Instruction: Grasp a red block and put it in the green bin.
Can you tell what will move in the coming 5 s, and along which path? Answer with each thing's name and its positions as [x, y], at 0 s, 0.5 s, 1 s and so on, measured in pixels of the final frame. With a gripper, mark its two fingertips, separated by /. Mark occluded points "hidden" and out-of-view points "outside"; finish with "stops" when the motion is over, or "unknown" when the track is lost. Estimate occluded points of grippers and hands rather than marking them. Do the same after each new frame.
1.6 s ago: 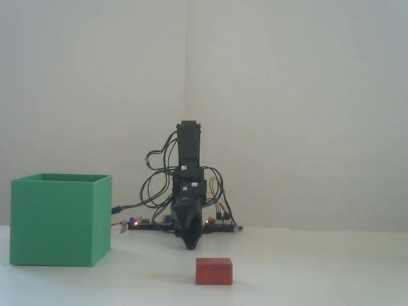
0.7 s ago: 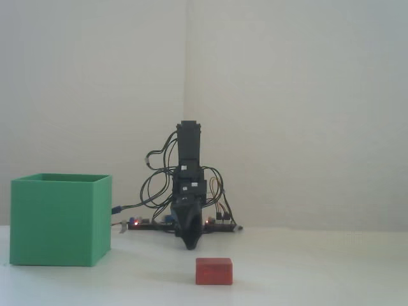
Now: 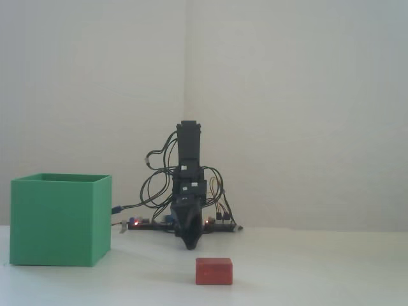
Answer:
black robot gripper: [191, 247]/[191, 245] [192, 247]/[192, 245] [193, 247]/[193, 245] [192, 212]/[192, 220] [189, 153]/[190, 180] [204, 158]/[200, 185] [240, 197]/[226, 212] [233, 240]/[220, 245] [217, 261]/[212, 265] [212, 271]/[208, 271] [206, 276]/[203, 272]

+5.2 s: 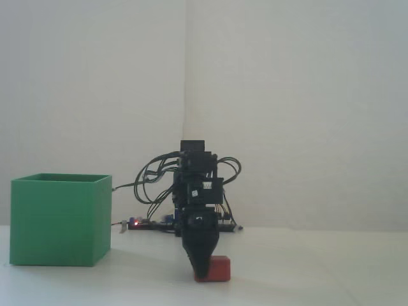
red block: [212, 268] [178, 227] [120, 166] [64, 134] [57, 131] hidden hidden hidden hidden hidden hidden
black robot gripper: [202, 276]/[201, 271] [170, 221]/[173, 219] [110, 156]/[127, 161] [54, 121]/[76, 137] [48, 119]/[69, 135] [49, 113]/[67, 132] [50, 108]/[66, 129] [75, 97]/[88, 119] [129, 80]/[137, 106] [172, 147]/[173, 150] [165, 185]/[174, 200]

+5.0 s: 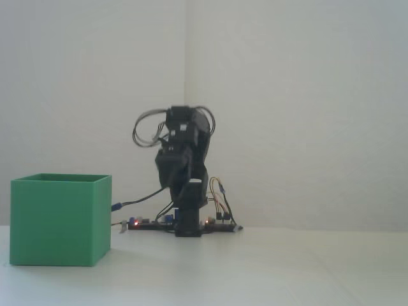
black robot gripper: [165, 185]/[174, 200] [171, 224]/[175, 228] [177, 248]/[178, 245] [184, 248]/[185, 245] [190, 248]/[190, 245] [194, 248]/[194, 245] stops

